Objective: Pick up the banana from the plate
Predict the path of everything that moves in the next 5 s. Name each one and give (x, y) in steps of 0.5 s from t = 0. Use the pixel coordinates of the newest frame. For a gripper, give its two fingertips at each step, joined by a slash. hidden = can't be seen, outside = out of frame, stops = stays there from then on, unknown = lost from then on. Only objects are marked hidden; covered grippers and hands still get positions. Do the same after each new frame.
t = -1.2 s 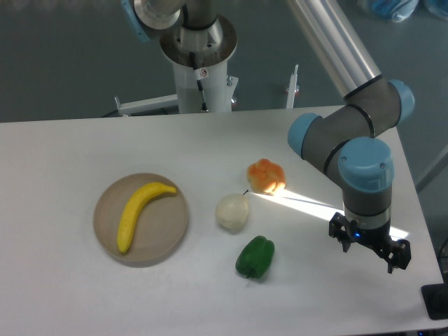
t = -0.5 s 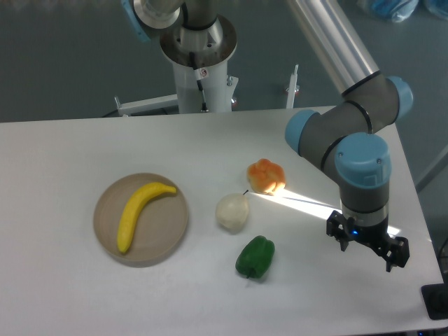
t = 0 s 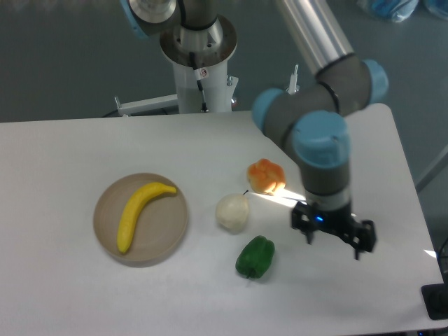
yellow banana: (137, 209) (137, 209) (137, 209) (137, 209) (137, 209) (137, 209) (137, 209) (135, 208) (140, 209) (182, 210) (240, 205)
gripper: (365, 260)/(321, 245) (282, 222)/(240, 213) (208, 216)/(169, 205) (176, 210)/(140, 197) (157, 209)/(126, 195) (148, 208)/(116, 195) (145, 213)/(114, 200) (137, 212)/(124, 206) (137, 213)/(126, 208) (177, 212)/(166, 208) (243, 210)/(232, 205)

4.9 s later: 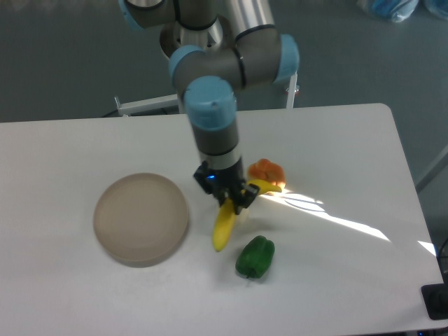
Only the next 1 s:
yellow banana: (237, 206) (268, 196) (292, 189)
gripper: (238, 211)/(227, 206) (267, 198)/(254, 194) (295, 194)/(283, 189)

